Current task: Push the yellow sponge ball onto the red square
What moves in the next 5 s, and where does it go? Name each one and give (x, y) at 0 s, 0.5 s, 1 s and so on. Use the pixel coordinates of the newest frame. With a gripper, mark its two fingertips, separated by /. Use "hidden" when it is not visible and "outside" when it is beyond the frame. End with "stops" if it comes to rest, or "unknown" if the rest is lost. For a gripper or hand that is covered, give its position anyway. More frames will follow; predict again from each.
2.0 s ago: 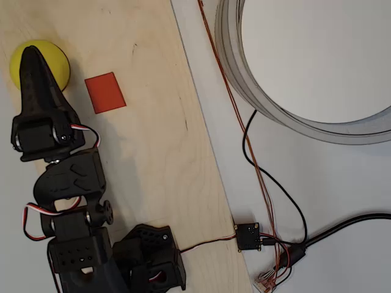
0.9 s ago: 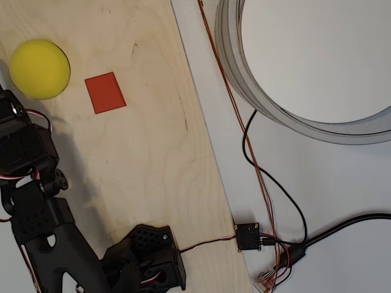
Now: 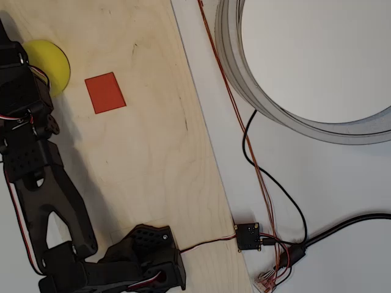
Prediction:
yellow sponge ball: (40, 70) (40, 70) (43, 74) (53, 87) (64, 95) (70, 100) stops
gripper: outside outside (6, 44)/(6, 31) (15, 59)/(15, 47) (31, 66)/(32, 55) (35, 74)/(36, 63) (15, 53)/(14, 39) (9, 54)/(8, 39) outside (9, 100)/(11, 86) (23, 110)/(25, 96)

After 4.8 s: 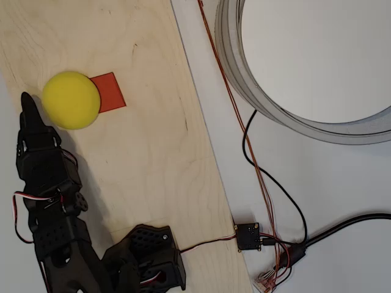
yellow sponge ball: (71, 100) (71, 100) (74, 98) (88, 92) (98, 88) stops
gripper: (20, 108)/(22, 94) (37, 112)/(39, 98) (49, 107)/(52, 94) (65, 99)/(70, 88) (79, 95)/(85, 84) (76, 96)/(82, 85) (62, 100)/(68, 89) (69, 93)/(73, 84) (82, 62)/(86, 53) (52, 29)/(45, 21) (23, 38)/(3, 36)

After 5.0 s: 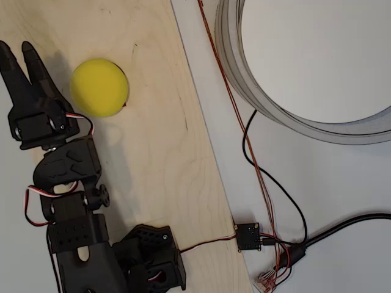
gripper: (23, 38)/(3, 36) (33, 39)/(31, 39) (19, 43)/(11, 44) (21, 43)/(13, 43) (17, 50)/outside (30, 46)/(30, 46) (32, 44)/(32, 44) (31, 41)/(31, 41) (33, 40)/(33, 40) (38, 40)/(38, 40) (38, 40)/(38, 40)

